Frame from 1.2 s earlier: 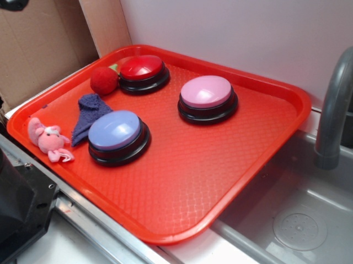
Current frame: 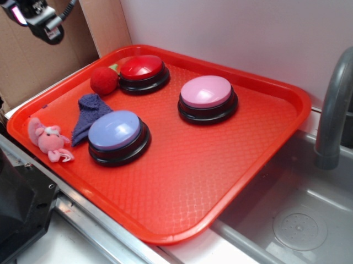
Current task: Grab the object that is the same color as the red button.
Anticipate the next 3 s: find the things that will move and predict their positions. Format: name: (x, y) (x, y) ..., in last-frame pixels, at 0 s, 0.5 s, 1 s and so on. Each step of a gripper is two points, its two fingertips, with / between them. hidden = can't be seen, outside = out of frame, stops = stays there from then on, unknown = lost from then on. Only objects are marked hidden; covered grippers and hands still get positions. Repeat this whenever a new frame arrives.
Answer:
red plush fruit with green stem: (104, 80) (104, 80) (104, 80) (104, 80) (103, 80) (87, 51) (88, 47)
robot's right gripper: (32, 25)/(56, 39) (71, 46)/(90, 63) (92, 72)/(108, 89) (98, 80)/(111, 94) (94, 84)/(105, 92) (78, 56)/(92, 61) (82, 47)/(98, 51)

